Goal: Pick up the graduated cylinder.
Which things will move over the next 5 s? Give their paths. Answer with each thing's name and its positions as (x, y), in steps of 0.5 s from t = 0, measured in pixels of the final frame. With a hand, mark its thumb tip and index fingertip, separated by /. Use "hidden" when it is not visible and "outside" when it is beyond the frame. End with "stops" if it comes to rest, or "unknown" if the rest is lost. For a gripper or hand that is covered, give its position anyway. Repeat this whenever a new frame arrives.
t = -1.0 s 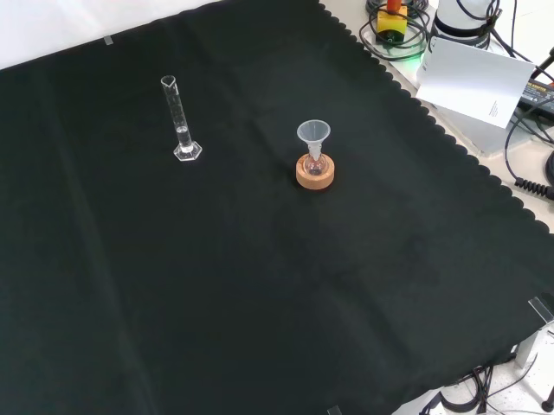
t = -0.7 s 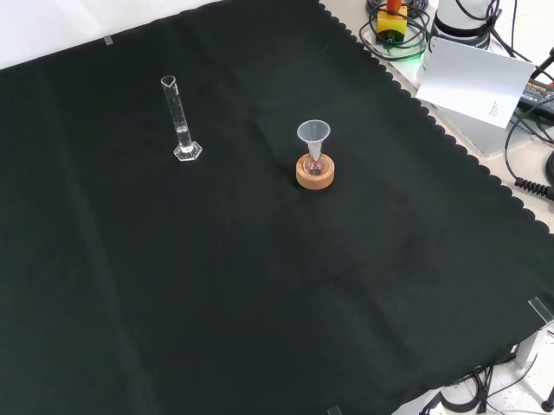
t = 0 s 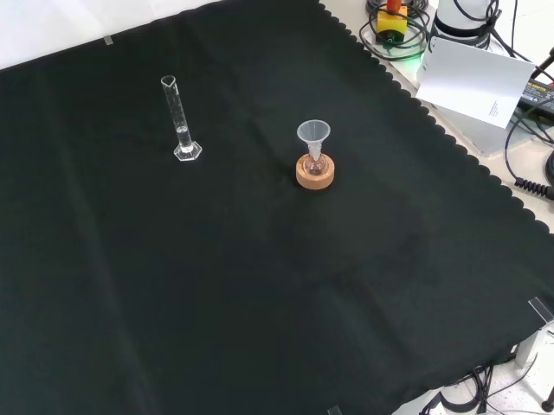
white and black robot hand: outside outside outside (216, 28)/(160, 13) (203, 45)/(146, 29) (196, 59)/(137, 45) (196, 72)/(139, 61) (196, 84)/(141, 76) (198, 100)/(145, 98) (198, 112)/(147, 113) (198, 119)/(152, 121)

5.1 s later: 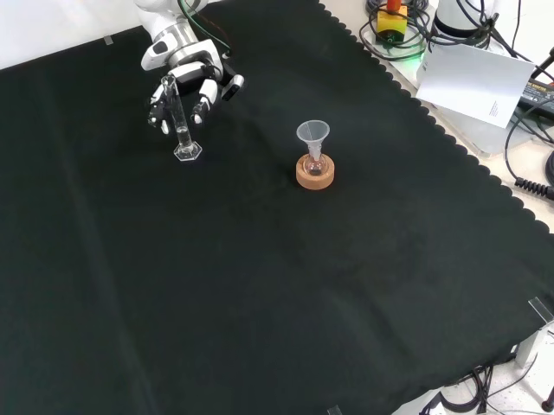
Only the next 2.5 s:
glass graduated cylinder: (179, 120) (179, 120) (180, 120) (181, 120) (183, 114) (183, 104)
white and black robot hand: (197, 120)/(153, 123) (194, 123)/(157, 127) (191, 125)/(161, 130) (191, 127)/(167, 132) (193, 123)/(172, 127) (195, 115)/(173, 117)

